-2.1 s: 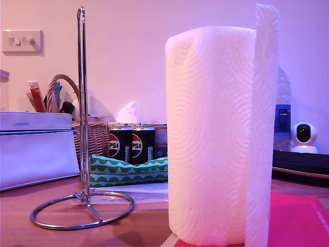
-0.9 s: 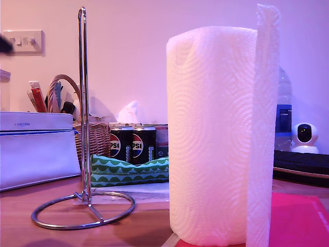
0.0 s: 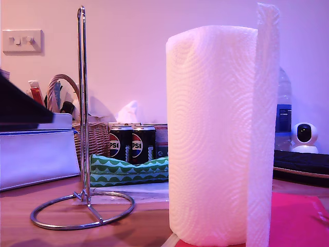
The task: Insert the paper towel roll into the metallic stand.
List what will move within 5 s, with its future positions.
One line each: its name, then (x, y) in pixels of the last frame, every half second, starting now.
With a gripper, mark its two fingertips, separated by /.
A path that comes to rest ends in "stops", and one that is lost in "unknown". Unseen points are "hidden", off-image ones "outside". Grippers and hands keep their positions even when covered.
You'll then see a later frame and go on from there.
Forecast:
white paper towel roll: (219, 134) (219, 134) (219, 134) (219, 134) (219, 134) (219, 134) (220, 133) (221, 132) (224, 127) (217, 68) (222, 29)
metal wire towel stand: (83, 121) (83, 121) (83, 121) (84, 121) (88, 121) (89, 121) (89, 121) (89, 121) (91, 121) (84, 102) (82, 109)
left gripper: (52, 121)/(52, 115) (65, 144)/(63, 138) (78, 167)/(74, 161) (90, 187)/(85, 180) (98, 190)/(98, 184) (100, 191)/(101, 185) (100, 191)/(101, 185) (101, 191)/(102, 186) (102, 193)/(103, 187) (94, 176)/(96, 170) (79, 179)/(81, 174)
right gripper: outside outside outside outside outside (242, 0)/(248, 2) (207, 46)/(233, 40) (197, 61)/(217, 52) (202, 59)/(218, 51) outside outside

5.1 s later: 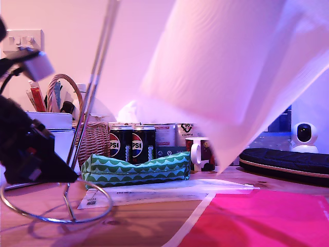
white paper towel roll: (224, 23) (254, 0) (261, 0) (268, 0) (261, 0) (249, 4) (235, 13) (220, 23) (209, 32) (202, 41) (194, 50)
metal wire towel stand: (81, 112) (90, 117) (99, 118) (108, 118) (112, 109) (122, 103) (142, 106) (162, 109) (174, 110) (175, 109) (176, 108)
pink mat with white edge: (254, 221) (254, 221) (254, 221) (254, 221) (254, 221) (254, 221) (254, 221) (254, 221) (256, 221) (259, 220) (262, 220)
left gripper: (75, 181)/(78, 175) (61, 171)/(63, 166) (67, 172)/(69, 167) (72, 172)/(75, 167) (82, 158)/(85, 153) (97, 150)/(98, 145) (117, 157)/(116, 152) (137, 164)/(134, 159) (145, 163)/(141, 158) (136, 151)/(132, 146) (126, 139)/(122, 134)

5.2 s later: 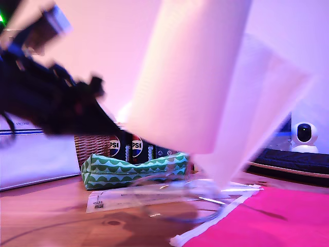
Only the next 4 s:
white paper towel roll: (191, 54) (180, 56) (169, 87) (159, 118) (153, 131) (150, 131) stops
metal wire towel stand: (176, 107) (173, 113) (166, 115) (160, 117) (157, 117) stops
left gripper: (122, 134)/(118, 129) (98, 124)/(99, 118) (98, 123)/(99, 117) (99, 121)/(100, 116) (84, 116)/(85, 111) (59, 109)/(59, 104) (44, 104)/(44, 99) outside outside

